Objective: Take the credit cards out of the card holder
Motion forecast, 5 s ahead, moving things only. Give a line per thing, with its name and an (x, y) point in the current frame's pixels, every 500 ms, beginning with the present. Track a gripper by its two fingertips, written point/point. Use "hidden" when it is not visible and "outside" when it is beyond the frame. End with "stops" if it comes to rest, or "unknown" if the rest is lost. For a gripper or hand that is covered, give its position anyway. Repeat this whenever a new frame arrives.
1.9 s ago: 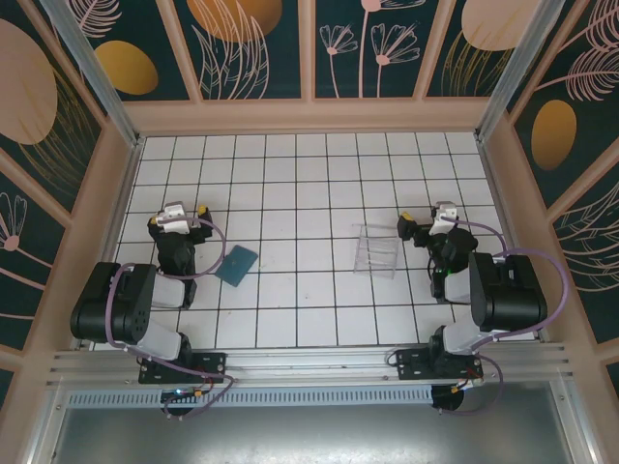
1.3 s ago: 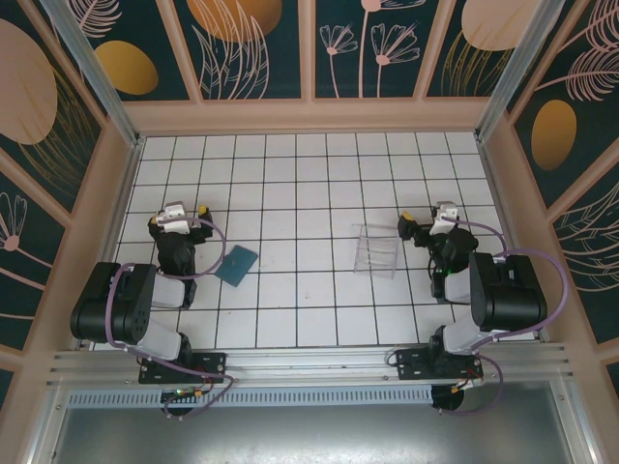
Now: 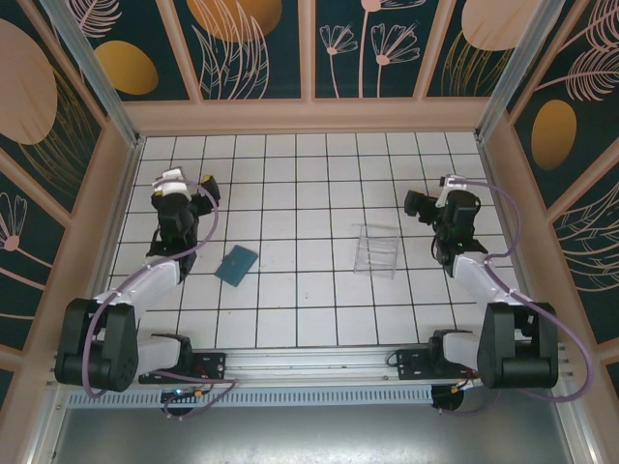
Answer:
teal card holder: (236, 265) (236, 265) (236, 265) (236, 265) (236, 265) (236, 265) (241, 267) (250, 271) (266, 283) (278, 293) (294, 294)
clear plastic tray: (376, 250) (376, 250) (376, 250) (372, 247) (345, 229) (319, 212) (314, 211) stops
robot's left gripper: (169, 186)/(204, 176) (198, 195)/(231, 188) (191, 209)/(225, 206) (187, 208)/(222, 205) (210, 226)/(242, 224) (220, 242)/(249, 240) (231, 252)/(254, 251) (240, 256)/(262, 253) (257, 267)/(280, 261) (267, 282)/(294, 274) (275, 296)/(300, 289)
robot's right gripper: (415, 192)/(447, 196) (400, 226)/(416, 229) (396, 235)/(404, 237) (394, 233)/(396, 233) (364, 212)/(364, 212) (332, 191)/(332, 191) (328, 193)/(332, 193) (329, 190)/(342, 189) (337, 203)/(352, 202) (334, 238)/(348, 238) (329, 251)/(342, 252)

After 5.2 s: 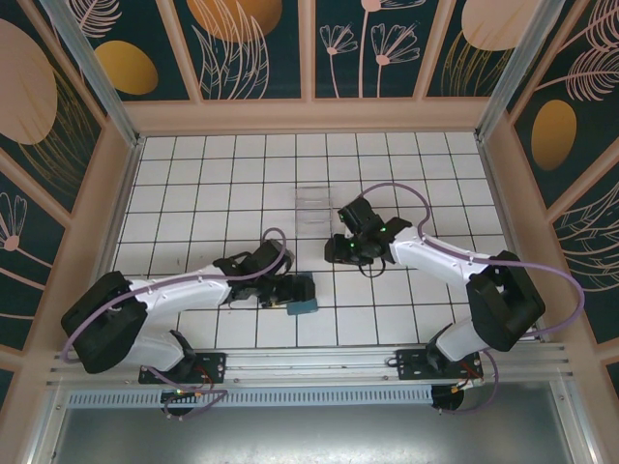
teal card holder: (301, 294) (301, 294) (301, 294) (302, 294) (303, 294) (305, 294) (308, 292) (311, 291) stops
robot's left gripper: (288, 297)/(312, 292) (294, 275)/(310, 288) (299, 283)/(303, 296) (299, 284)/(302, 296) (299, 285)/(301, 296) (302, 288)/(303, 293) (302, 289)/(302, 291) (300, 282)/(300, 282) (293, 252)/(303, 265) (288, 254)/(303, 257) (299, 269)/(316, 270)
robot's right gripper: (328, 254)/(341, 254) (324, 269)/(336, 269) (321, 268)/(332, 269) (318, 269)/(329, 271) (316, 270)/(327, 272) (312, 277)/(321, 279) (313, 278)/(315, 279) (319, 276)/(320, 276) (324, 275)/(327, 275) (326, 264)/(335, 267) (343, 254)/(352, 257)

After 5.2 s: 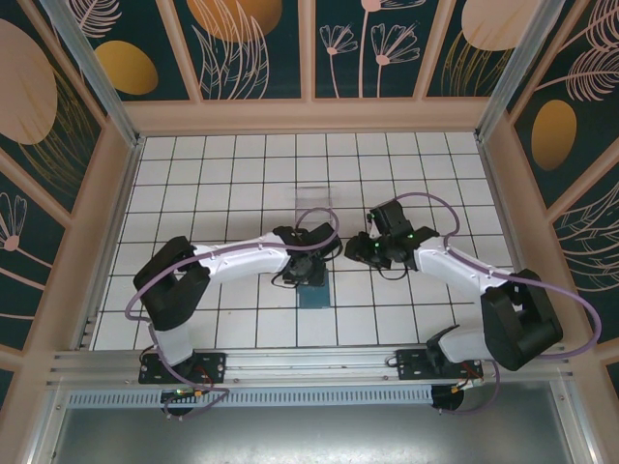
robot's left gripper: (301, 276)/(318, 277) (299, 281)/(312, 282) (302, 275)/(304, 275) (306, 265)/(306, 265) (307, 264)/(307, 264) (307, 264)/(308, 264) (307, 264)/(308, 264) (308, 264)/(308, 264) (307, 264)/(308, 264) (306, 269)/(306, 269) (294, 279)/(295, 279)
robot's right gripper: (346, 251)/(356, 254) (347, 252)/(357, 255) (344, 255)/(354, 258) (326, 264)/(343, 268) (313, 271)/(335, 276) (313, 271)/(334, 276) (314, 271)/(334, 275) (313, 270)/(334, 275) (316, 271)/(335, 275) (321, 271)/(340, 275) (326, 270)/(344, 273)

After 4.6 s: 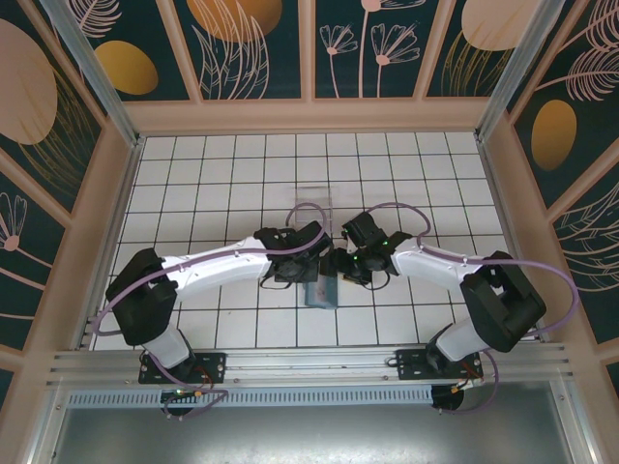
teal card holder: (321, 289) (316, 291) (309, 292) (316, 294) (319, 295) (319, 295) (317, 295) (313, 294) (313, 294) (320, 296) (321, 295)
pale pink credit card: (321, 288) (317, 290) (306, 292) (309, 293) stops
robot's left gripper: (305, 271)/(305, 271) (287, 280)/(287, 280) (270, 285)/(270, 285) (273, 286)/(274, 286) (275, 286)/(275, 286) (274, 287)/(277, 286) (277, 275)/(285, 274) (290, 268)/(293, 267) (295, 282)/(295, 282) (297, 281)/(297, 281) (300, 280)/(302, 279)
robot's right gripper: (322, 271)/(340, 275) (326, 270)/(344, 273) (328, 271)/(344, 273) (336, 278)/(348, 279) (337, 283)/(352, 280) (337, 284)/(352, 279) (334, 279)/(351, 274) (326, 271)/(343, 268) (312, 276)/(321, 275) (320, 294)/(330, 295) (322, 291)/(332, 293)

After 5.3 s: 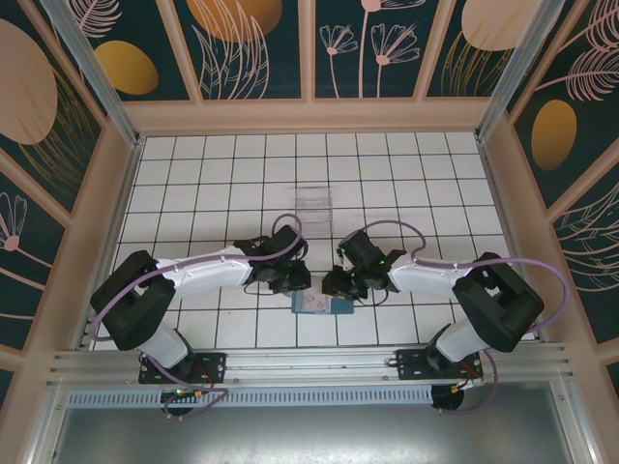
teal card holder: (322, 295) (322, 295) (321, 295) (321, 295) (322, 295) (322, 295) (322, 295) (322, 295) (319, 294) (309, 292) (306, 292)
pale pink credit card: (314, 294) (314, 294) (314, 294) (314, 294) (315, 294) (317, 294) (321, 293) (321, 293) (321, 292) (327, 285) (333, 250)
robot's left gripper: (303, 283)/(308, 282) (296, 287)/(305, 286) (297, 290)/(301, 290) (297, 290)/(302, 290) (297, 290)/(303, 290) (296, 290)/(303, 289) (296, 290)/(302, 289) (296, 290)/(302, 289) (293, 290)/(297, 290) (283, 290)/(288, 289) (282, 284)/(287, 283)
robot's right gripper: (323, 290)/(330, 291) (322, 290)/(328, 291) (320, 283)/(328, 285) (320, 288)/(326, 289) (319, 288)/(323, 289) (323, 287)/(325, 288) (325, 287)/(331, 289) (322, 289)/(327, 290) (325, 287)/(327, 288) (329, 281)/(330, 281) (334, 248)/(335, 248)

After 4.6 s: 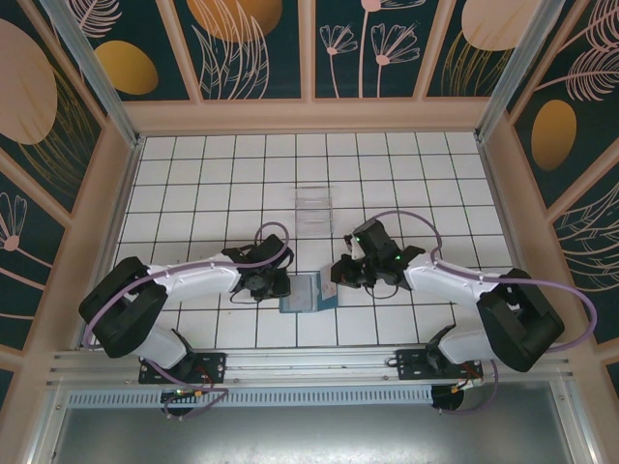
pale pink credit card: (329, 282) (334, 242) (328, 233) (321, 225) (315, 217) (315, 221) stops
robot's left gripper: (281, 289)/(286, 288) (282, 283)/(287, 282) (279, 279)/(285, 278) (280, 277)/(285, 276) stops
robot's right gripper: (330, 276)/(331, 276) (335, 238)/(335, 238) (322, 209)/(322, 209) (316, 203)/(316, 203) (317, 216)/(317, 216) (316, 224)/(316, 220) (318, 221)/(318, 212) (320, 203)/(321, 192) (317, 214)/(318, 200) (316, 213)/(318, 198) (312, 214)/(313, 200)

